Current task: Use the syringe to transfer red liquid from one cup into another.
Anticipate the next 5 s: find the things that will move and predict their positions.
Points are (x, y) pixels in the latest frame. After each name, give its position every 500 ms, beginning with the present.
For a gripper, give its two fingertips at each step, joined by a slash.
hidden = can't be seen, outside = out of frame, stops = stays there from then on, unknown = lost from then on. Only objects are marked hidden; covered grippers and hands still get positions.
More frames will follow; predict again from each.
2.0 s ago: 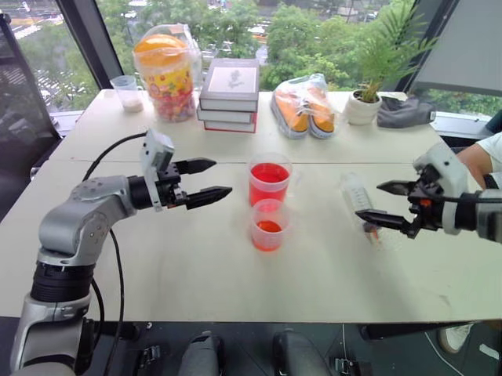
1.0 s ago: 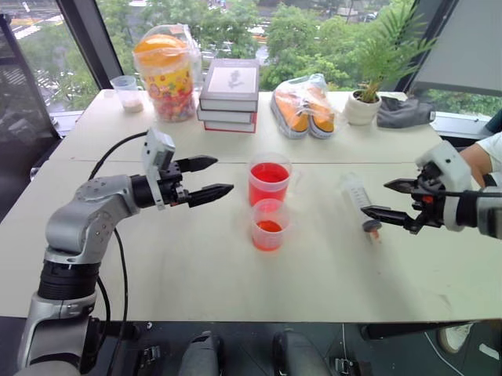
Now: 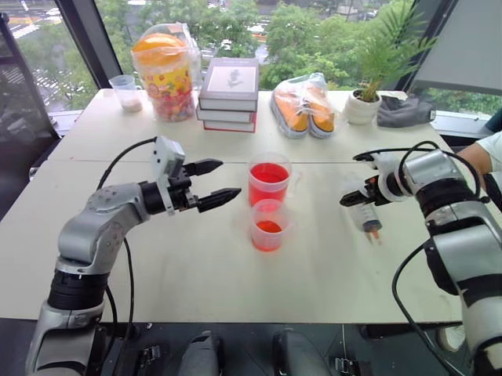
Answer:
large clear plastic syringe: (360, 203) (362, 197) (322, 91) (275, 123) (265, 150) (263, 154) (265, 151) (267, 147) (267, 145) (267, 143) (263, 136)
left gripper: (242, 190)/(224, 163) (240, 190)/(221, 163) (237, 180)/(217, 154) (237, 164)/(220, 136) (252, 135)/(234, 108) (267, 121)/(255, 106) (267, 112)/(259, 105) (270, 105)/(262, 100) (271, 100)/(262, 96) (268, 96)/(260, 91) (267, 89)/(249, 70)
right gripper: (340, 203)/(348, 197) (345, 194)/(353, 189) (306, 80)/(323, 74) (262, 116)/(280, 110) (251, 145)/(269, 136) (249, 149)/(267, 139) (251, 148)/(269, 138) (253, 145)/(271, 137) (253, 146)/(271, 137) (253, 144)/(271, 136) (249, 142)/(267, 132)

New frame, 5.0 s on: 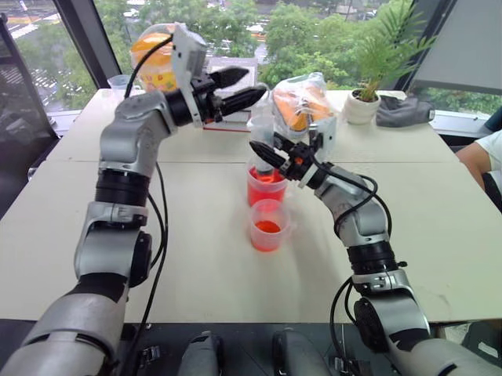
large clear plastic syringe: (263, 136) (267, 125) (277, 129) (271, 164) (270, 164) (269, 165) (267, 166) (266, 168) (277, 152) (315, 102) (353, 186)
left gripper: (267, 89)/(249, 70) (245, 109)/(223, 81) (238, 115)/(215, 89) (249, 129)/(234, 101) (278, 119)/(265, 93) (277, 118)/(271, 106) (276, 121)/(273, 114) (275, 126)/(273, 120) (264, 152)/(256, 125) (238, 155)/(224, 131) (238, 167)/(223, 143)
right gripper: (249, 142)/(267, 132) (253, 131)/(271, 120) (260, 139)/(282, 126) (256, 168)/(275, 158) (256, 169)/(275, 158) (254, 169)/(273, 158) (251, 171)/(271, 158) (250, 170)/(271, 157) (261, 154)/(282, 141) (300, 96)/(319, 90) (336, 180)/(345, 175)

